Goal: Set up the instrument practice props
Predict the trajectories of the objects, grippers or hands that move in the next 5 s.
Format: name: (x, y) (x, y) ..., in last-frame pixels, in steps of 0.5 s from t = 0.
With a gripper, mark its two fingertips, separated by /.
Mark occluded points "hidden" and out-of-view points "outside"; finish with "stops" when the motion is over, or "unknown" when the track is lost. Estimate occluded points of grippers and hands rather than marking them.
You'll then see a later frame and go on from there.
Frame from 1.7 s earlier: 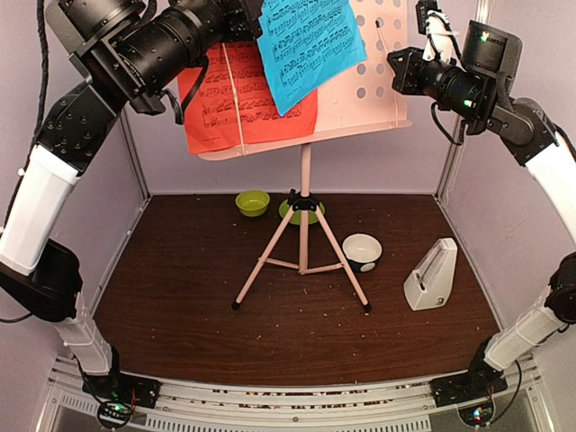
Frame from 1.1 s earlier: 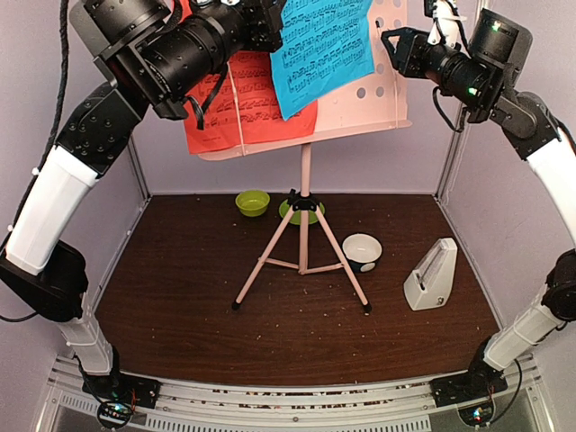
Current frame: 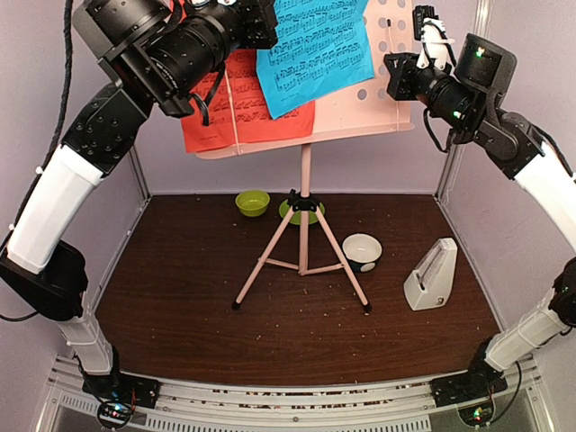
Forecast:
blue sheet music: (312, 48) (323, 47) (340, 50) (351, 54) (357, 61) (358, 64) stops
left gripper: (283, 0)/(283, 0) (293, 0)/(293, 0) (310, 4)/(309, 3) (322, 9)/(320, 8) (332, 15)/(329, 13) (341, 15)/(336, 12) (321, 11)/(316, 7) (268, 35)/(262, 31) (205, 91)/(199, 87) (190, 146)/(187, 142) (205, 178)/(201, 174)
right gripper: (383, 59)/(387, 56) (381, 57)/(385, 53) (382, 57)/(386, 54) (383, 58)/(386, 54) (383, 59)/(386, 55) (379, 60)/(383, 57) (381, 58)/(386, 54) (405, 57)/(410, 53) (434, 98)/(439, 93) (439, 163)/(443, 159) (432, 205)/(444, 206)

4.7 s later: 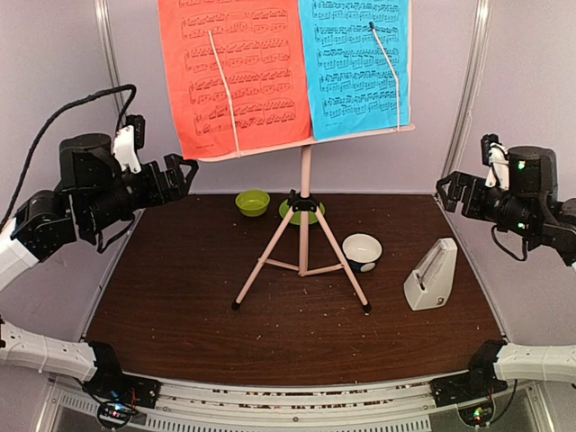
white metronome: (432, 278) (432, 278) (432, 278) (432, 278) (435, 280) (433, 283) (409, 276) (386, 292) (344, 307) (319, 300) (315, 299)
left gripper: (197, 166)/(194, 162) (210, 186)/(206, 182) (204, 191)/(201, 187) (199, 193)/(196, 189) (198, 195)/(195, 191) (200, 199)/(198, 195) (210, 220)/(208, 215) (211, 240)/(210, 236) (246, 317)/(245, 310) (279, 338)/(275, 333) (298, 354)/(294, 348)
right gripper: (436, 186)/(440, 182) (429, 218)/(446, 223) (425, 235)/(456, 251) (425, 243)/(456, 262) (432, 250)/(455, 264) (435, 253)/(453, 263) (415, 251)/(429, 244) (400, 268)/(413, 258) (356, 280)/(371, 271) (330, 275)/(343, 266) (324, 274)/(338, 266)

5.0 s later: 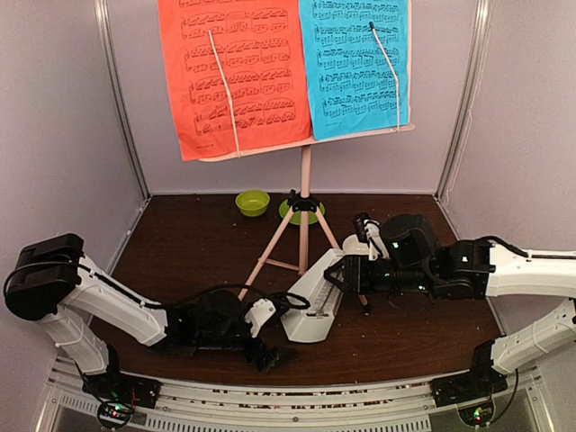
white metronome: (315, 299) (317, 304) (318, 308) (318, 308) (317, 310) (316, 316) (320, 320) (297, 320) (287, 322) (286, 322) (291, 320)
left gripper: (298, 354)/(293, 348) (300, 351)/(296, 347) (304, 349)/(299, 346) (307, 347)/(302, 344) (297, 349)/(294, 346) (275, 357)/(272, 354) (280, 351)/(277, 348) (258, 321)/(255, 318) (241, 308)/(238, 306) (243, 333)/(240, 329) (265, 333)/(262, 328)
right gripper: (324, 274)/(338, 266) (324, 280)/(338, 272) (324, 285)/(338, 276) (324, 286)/(338, 277) (323, 289)/(338, 279) (321, 296)/(337, 285) (320, 297)/(335, 286) (290, 297)/(307, 288) (270, 300)/(297, 293) (331, 281)/(347, 274) (365, 279)/(376, 273)

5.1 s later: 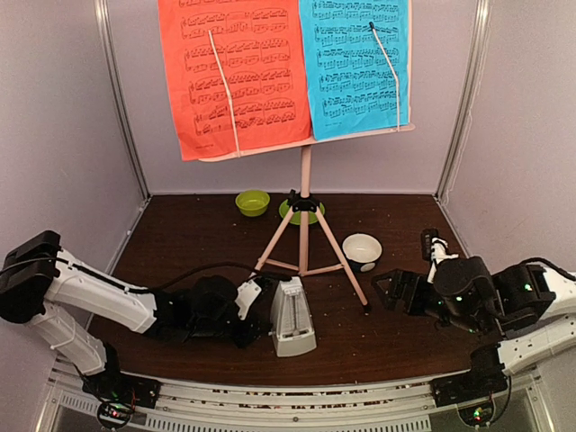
white metronome: (292, 320) (298, 316) (298, 316) (297, 316) (296, 315) (277, 313) (280, 297) (287, 288) (289, 285) (291, 280) (291, 280)
left gripper: (273, 329)/(271, 325) (282, 296)/(278, 291) (301, 294)/(282, 287) (319, 288)/(292, 282) (314, 290)/(287, 284) (296, 286)/(268, 279) (301, 275)/(272, 267) (303, 269)/(279, 260) (304, 268)/(281, 257) (304, 261)/(282, 252) (305, 261)/(282, 251)
right gripper: (372, 281)/(382, 274) (364, 283)/(373, 278) (370, 293)/(377, 289) (355, 305)/(361, 300) (353, 307)/(358, 301) (342, 307)/(344, 303) (325, 306)/(327, 302) (316, 305)/(317, 301) (307, 303)/(309, 299) (309, 302)/(310, 298) (312, 297)/(314, 293)

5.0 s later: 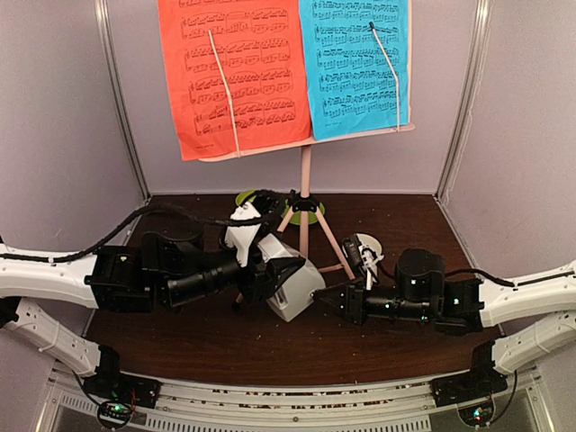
white metronome: (291, 280) (285, 279) (284, 274) (285, 274) (287, 274) (289, 268) (293, 261) (296, 256) (295, 253) (295, 250) (292, 263)
left gripper: (305, 261)/(282, 251) (304, 259)/(280, 249) (302, 252)/(278, 243) (304, 252)/(280, 243) (304, 252)/(280, 243) (303, 247)/(281, 238) (304, 242)/(282, 233) (304, 240)/(283, 231) (300, 241)/(283, 230) (299, 241)/(282, 229) (300, 243)/(280, 234)
right gripper: (312, 296)/(314, 293) (307, 299)/(309, 295) (310, 294)/(311, 290) (304, 295)/(305, 291) (304, 292)/(306, 288) (308, 286)/(310, 282) (314, 277)/(316, 273) (318, 272)/(320, 268) (318, 269)/(320, 266) (320, 265)/(322, 260) (320, 270)/(325, 250)

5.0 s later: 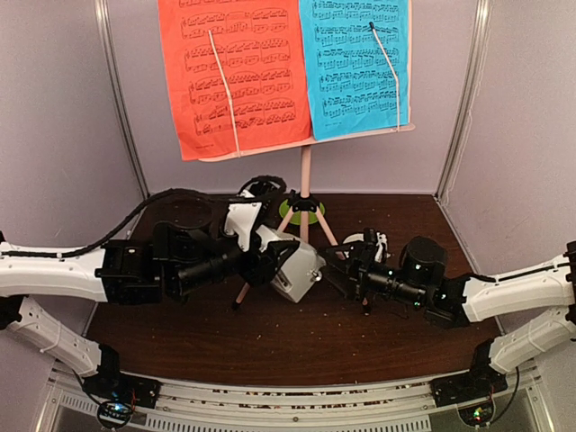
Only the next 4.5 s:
white metronome: (292, 264) (296, 290) (300, 313) (303, 315) (303, 315) (304, 313) (306, 308) (307, 305) (309, 303) (325, 306)
left gripper: (300, 243)/(280, 235) (312, 273)/(288, 263) (324, 297)/(295, 286) (325, 296)/(296, 286) (304, 298)/(300, 295) (305, 296)/(302, 293) (303, 295)/(300, 292) (303, 306)/(300, 303) (303, 317)/(300, 314) (326, 328)/(322, 324)
right gripper: (320, 271)/(326, 249) (338, 276)/(346, 260) (351, 280)/(361, 268) (340, 273)/(349, 264) (316, 269)/(325, 262) (304, 278)/(312, 271) (308, 278)/(315, 270) (315, 277)/(322, 270) (323, 276)/(329, 269) (329, 269)/(336, 263)

